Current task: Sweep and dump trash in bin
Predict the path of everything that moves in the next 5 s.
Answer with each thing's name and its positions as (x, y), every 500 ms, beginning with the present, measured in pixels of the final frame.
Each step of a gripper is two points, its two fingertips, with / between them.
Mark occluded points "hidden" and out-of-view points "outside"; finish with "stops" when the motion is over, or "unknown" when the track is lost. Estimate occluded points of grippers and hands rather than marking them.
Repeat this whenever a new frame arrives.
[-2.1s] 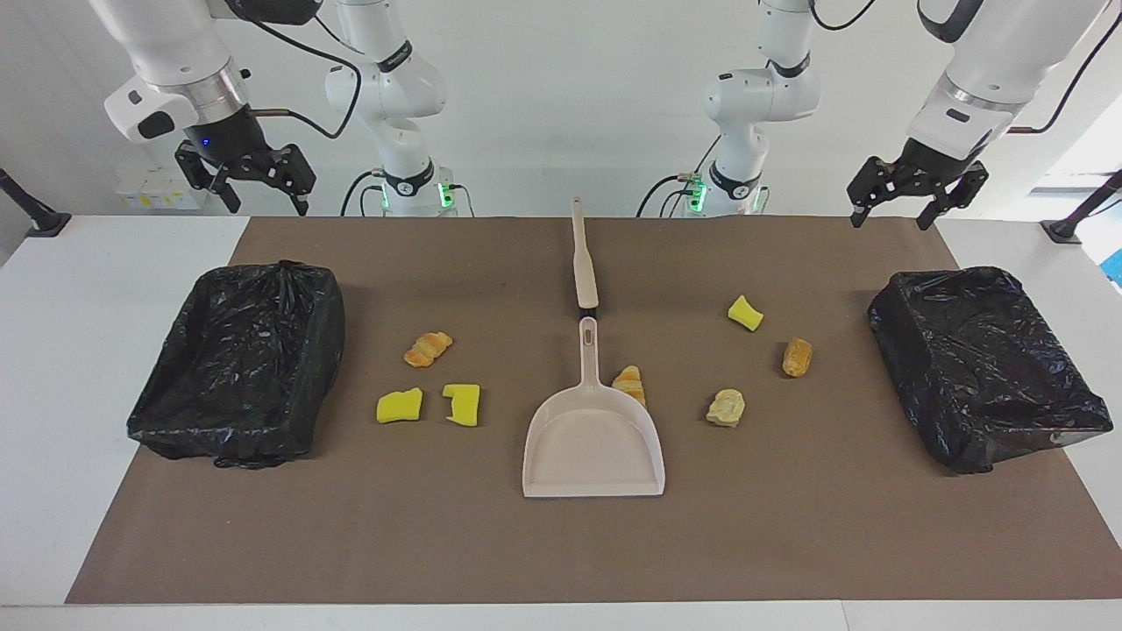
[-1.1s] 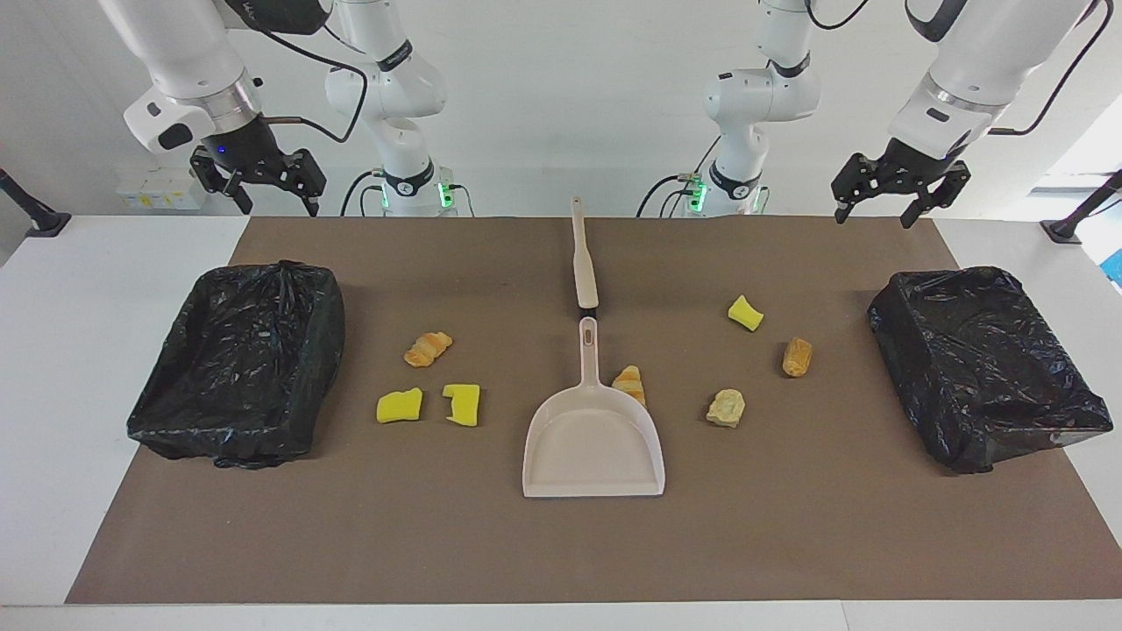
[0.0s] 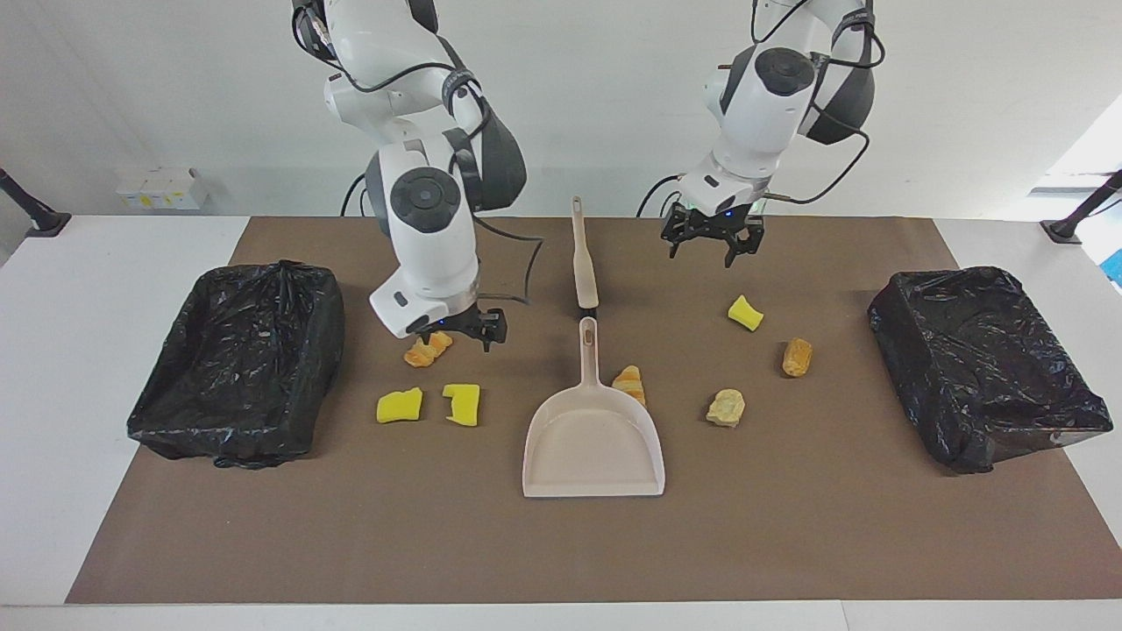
beige dustpan: (593, 433) (593, 433) (593, 433) (589, 434) (569, 426) (523, 400) (493, 379) (494, 365) (521, 352) (551, 365) (567, 368)
beige hand brush: (584, 265) (584, 265) hidden hidden hidden (577, 270) (607, 276) (696, 291) (802, 301) (794, 319) (739, 329)
brown bread roll: (796, 358) (796, 358) (796, 358) (796, 358) (796, 358) (796, 358) (796, 358) (796, 358) (796, 358) (782, 358) (709, 358)
robot's left gripper: (677, 255)/(728, 263) (592, 251)/(636, 259) (563, 236)/(603, 244) (562, 233)/(589, 237) (566, 236)/(587, 239) (571, 237)/(582, 239) (583, 240)/(595, 240) (657, 246)/(669, 242) (760, 275)/(769, 267) (763, 292)/(772, 287) (714, 293)/(726, 293)
robot's right gripper: (426, 339)/(482, 345) (515, 355)/(565, 360) (566, 359)/(614, 360) (572, 362)/(602, 363) (571, 366)/(588, 366) (501, 338)/(518, 332) (420, 330)/(433, 317) (419, 352)/(426, 337) (444, 349)/(446, 334) (480, 352)/(484, 338) (499, 345)/(504, 332)

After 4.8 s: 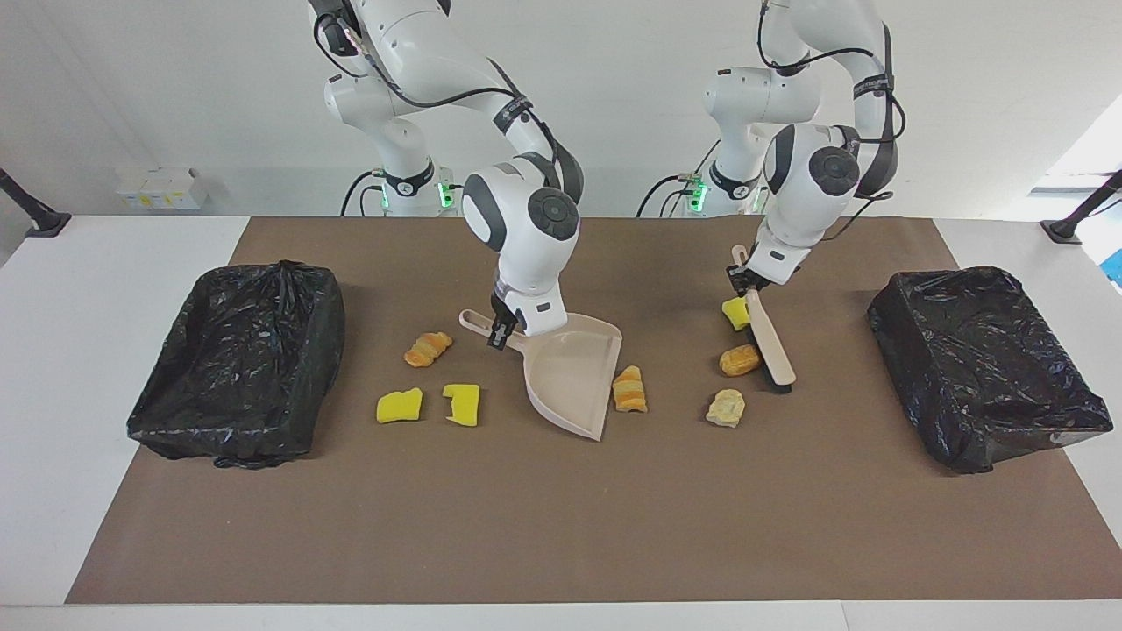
beige hand brush: (766, 330) (706, 328) (735, 288) (726, 287) (717, 298) (719, 325) (743, 351) (731, 363) (677, 351) (618, 324) (631, 300)
yellow sponge wedge: (738, 312) (723, 310) (719, 310) (716, 314) (707, 328) (693, 345) (694, 345) (691, 343) (671, 329) (652, 319) (652, 319)
brown bread roll: (740, 359) (673, 356) (673, 356) (673, 356) (672, 356) (668, 359) (668, 359) (668, 358) (644, 348) (579, 327) (567, 325)
pale bread chunk: (726, 407) (724, 407) (724, 407) (724, 407) (724, 407) (724, 407) (724, 407) (706, 404) (658, 389) (590, 364) (587, 353)
striped croissant piece: (628, 389) (633, 389) (633, 389) (634, 388) (635, 387) (635, 387) (635, 387) (635, 387) (618, 383) (565, 376) (560, 374)
robot's left gripper: (742, 294)/(753, 292) (692, 287)/(705, 287) (709, 248)/(720, 243) (699, 231)/(708, 224) (686, 271)/(696, 266) (696, 292)/(708, 289) (734, 313)/(746, 312) (726, 331)/(738, 331) (667, 312)/(679, 312) (602, 280)/(614, 283) (613, 262)/(625, 262)

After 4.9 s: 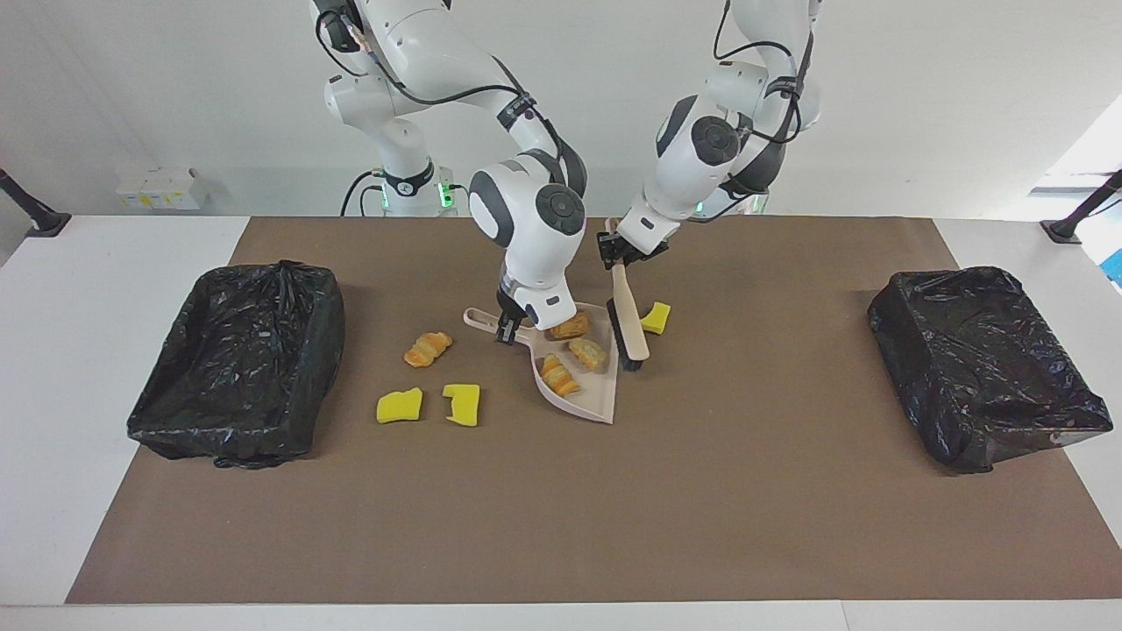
beige dustpan: (568, 358) (571, 347) (570, 342) (570, 342) (566, 344) (557, 347) (521, 349) (388, 349) (228, 330) (187, 320) (147, 311)
beige hand brush: (624, 307) (667, 266) (658, 272) (610, 281) (603, 277) (613, 270) (651, 265) (617, 265) (594, 254) stops
yellow sponge wedge: (652, 319) (652, 319) (648, 322) (607, 333) (591, 333) (584, 330) (558, 331) (437, 335) (277, 322) (248, 315) (220, 309)
brown bread roll: (568, 326) (565, 319) (563, 314) (563, 314) (560, 314) (554, 313) (523, 312) (405, 307) (260, 289) (227, 283) (195, 277)
pale bread chunk: (587, 354) (586, 345) (584, 342) (576, 343) (568, 343) (559, 341) (525, 342) (395, 342) (236, 324) (210, 315) (185, 307)
striped croissant piece: (559, 375) (565, 368) (565, 364) (563, 363) (556, 363) (543, 363) (502, 365) (365, 363) (203, 338) (170, 333) (140, 328)
robot's left gripper: (606, 268)/(618, 268) (636, 236)/(646, 229) (628, 246)/(637, 241) (594, 254)/(606, 254) (579, 245)/(590, 246) (602, 230)/(614, 230) (631, 223)/(643, 221) (596, 230)/(608, 228) (577, 223)/(588, 222) (579, 225)/(594, 225) (593, 237)/(634, 235)
robot's right gripper: (500, 342)/(504, 328) (502, 344)/(503, 331) (501, 345)/(502, 331) (501, 344)/(502, 331) (500, 344)/(501, 330) (484, 335)/(488, 322) (440, 328)/(447, 314) (308, 316)/(320, 302) (152, 282)/(168, 270) (76, 261)/(93, 248) (46, 274)/(59, 260)

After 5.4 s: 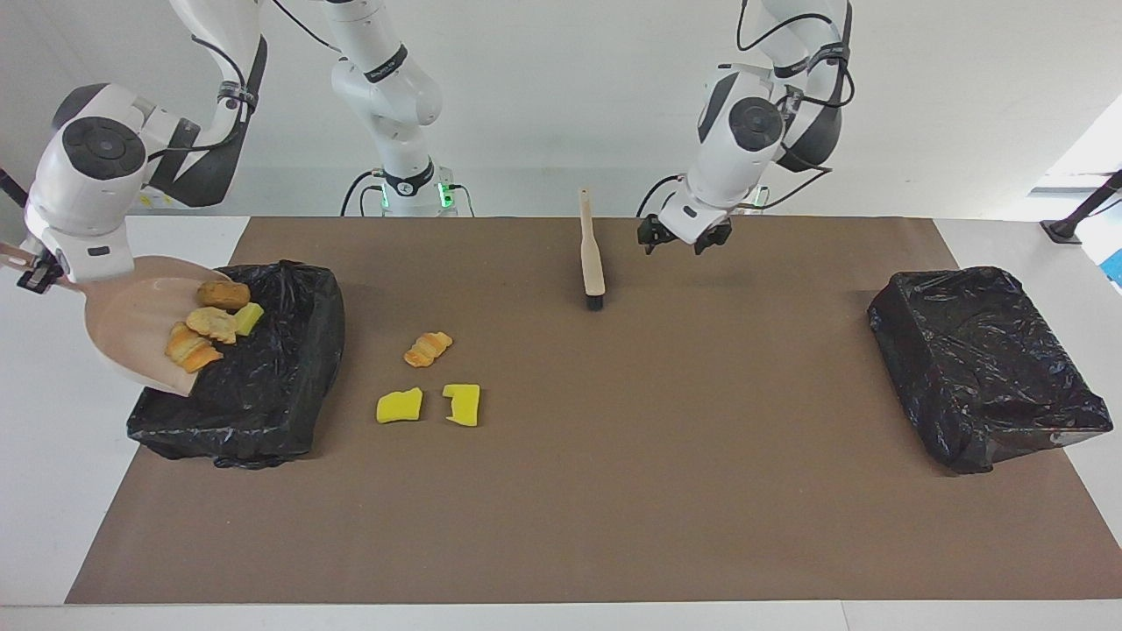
beige dustpan: (147, 319) (140, 319) (157, 287) (302, 334) (452, 366) (561, 390) (616, 407) stops
brown bread roll: (223, 294) (284, 322) stops
pale bread chunk: (212, 324) (270, 352) stops
striped croissant piece: (191, 347) (229, 398) stops
robot's left gripper: (649, 251)/(694, 251) (740, 273)/(790, 272) (830, 256)/(884, 256) (853, 262)/(909, 263) (854, 254)/(912, 255) (843, 245)/(903, 247) (844, 236)/(903, 238) stops
robot's right gripper: (39, 285)/(51, 269) (28, 287)/(39, 271) (47, 239)/(63, 226) (236, 270)/(256, 262) (450, 287)/(468, 287) (573, 325)/(590, 325) (609, 338)/(625, 338) (601, 343)/(617, 343) (589, 337)/(615, 336) (570, 277)/(618, 276) (574, 226)/(616, 224)

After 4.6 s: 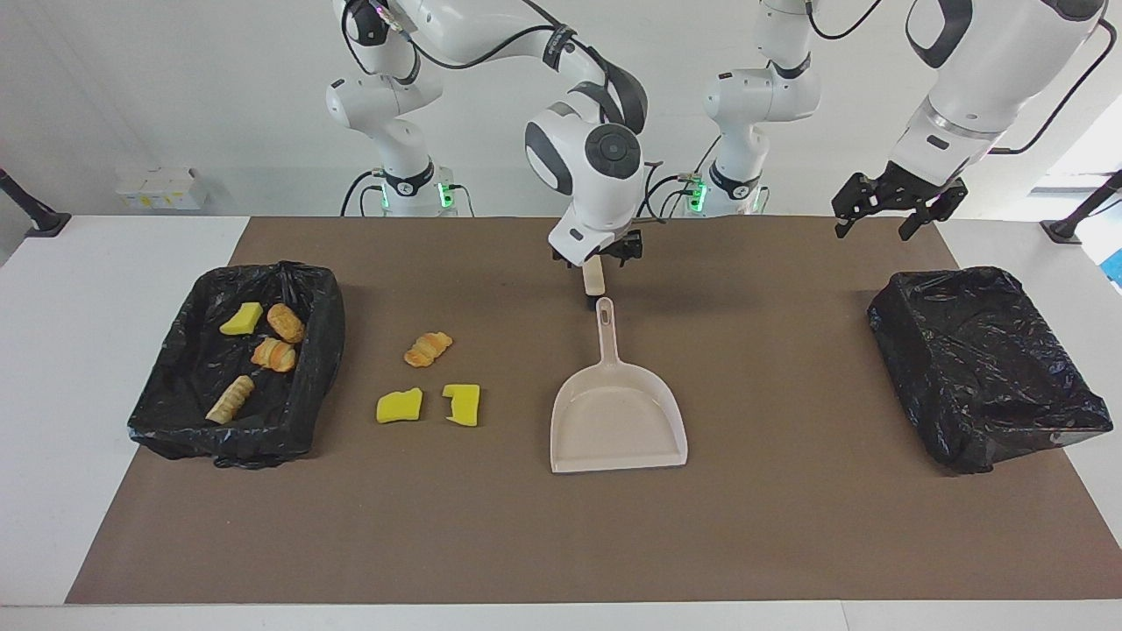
beige dustpan: (617, 412) (617, 412) (617, 412) (617, 412) (617, 412) (617, 412) (617, 412) (617, 412) (616, 411) (622, 419) (652, 412)
beige hand brush: (591, 256) (591, 256) (591, 256) (588, 256) (578, 257) (510, 270) (407, 320) (409, 343) (430, 354) (410, 330) (403, 308)
small orange croissant: (428, 349) (428, 349) (428, 349) (428, 349) (428, 349) (428, 349) (428, 349) (439, 343) (451, 336) stops
yellow sponge block: (400, 405) (400, 405) (400, 405) (400, 405) (400, 405) (400, 405) (400, 405) (418, 400) (442, 396) (428, 396) (412, 396)
notched yellow sponge piece: (463, 403) (463, 403) (463, 403) (463, 403) (463, 403) (463, 403) (463, 403) (466, 404) (475, 407) (483, 412) (484, 414)
robot's left gripper: (843, 233)/(902, 234) (843, 233)/(902, 234) (843, 232)/(903, 234) (843, 226)/(902, 227) (842, 232)/(902, 235) (762, 290)/(821, 296) (630, 335)/(681, 341) (587, 332)/(635, 336) (596, 336)/(626, 337) (606, 339)/(621, 340) (677, 337)/(693, 342)
robot's right gripper: (572, 263)/(619, 262) (567, 219)/(608, 217) (564, 209)/(602, 207) (579, 218)/(591, 217) (572, 218)/(584, 218) (507, 219)/(520, 221) (394, 270)/(408, 271) (376, 312)/(390, 313) (420, 305)/(433, 304) (400, 275)/(414, 275) (396, 248)/(409, 248)

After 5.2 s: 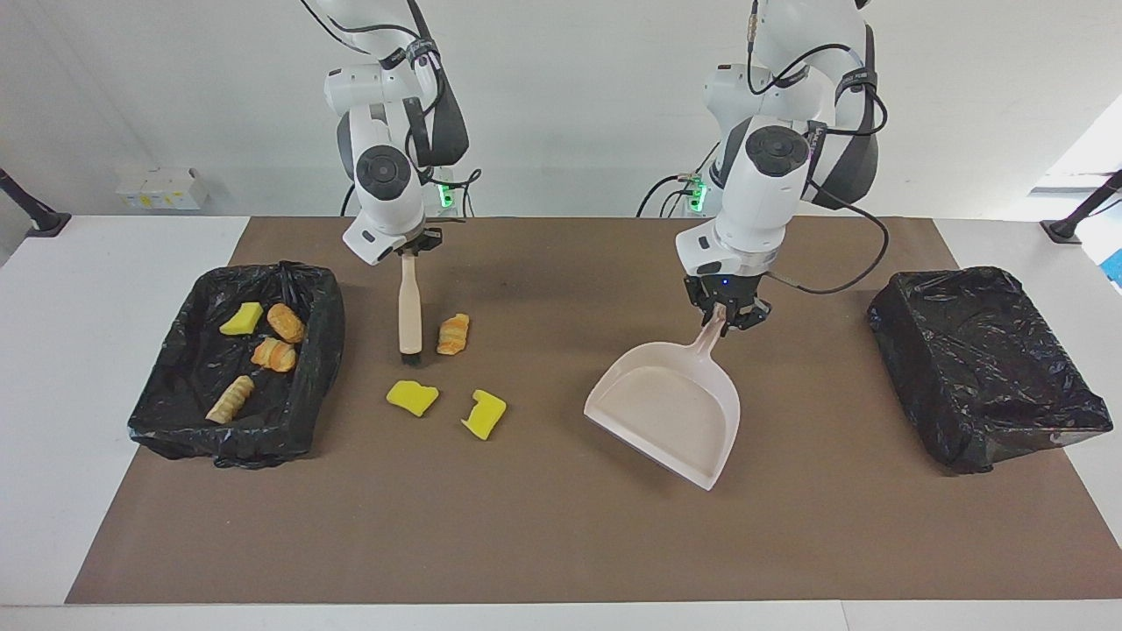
beige dustpan: (670, 403) (651, 366) (636, 350) (631, 345) (626, 342) (626, 339) (628, 337) (628, 338) (626, 343) (629, 355) (633, 363)
beige hand brush: (409, 303) (456, 313) (482, 323) (407, 344) (382, 371) (437, 356) (508, 332) (563, 314) (547, 307) (477, 362) (493, 365)
small orange croissant: (452, 333) (476, 338) (513, 347) (512, 347) (512, 347) (514, 346) (537, 339) (603, 330) (615, 332) (622, 344) (628, 352)
yellow sponge block: (412, 396) (412, 396) (412, 396) (412, 396) (417, 396) (468, 386) (540, 372) (611, 369) (625, 372) (637, 384) (645, 393)
notched yellow sponge piece: (484, 414) (484, 414) (484, 414) (484, 414) (484, 414) (491, 413) (510, 409) (516, 407) (517, 407) (517, 407) (533, 387)
robot's left gripper: (708, 325)/(724, 333) (722, 319)/(731, 332) (706, 315)/(712, 327) (700, 311)/(705, 324) (694, 309)/(700, 321) (694, 304)/(700, 317) (695, 303)/(700, 315) (688, 306)/(694, 318) (686, 309)/(691, 321) (693, 313)/(700, 325) (699, 320)/(707, 332)
robot's right gripper: (403, 252)/(416, 252) (451, 264)/(463, 264) (486, 271)/(498, 270) (385, 293)/(399, 292) (362, 320)/(376, 319) (427, 308)/(439, 306) (495, 285)/(507, 282) (557, 264)/(568, 261) (526, 252)/(539, 249) (412, 314)/(425, 311) (469, 310)/(481, 306)

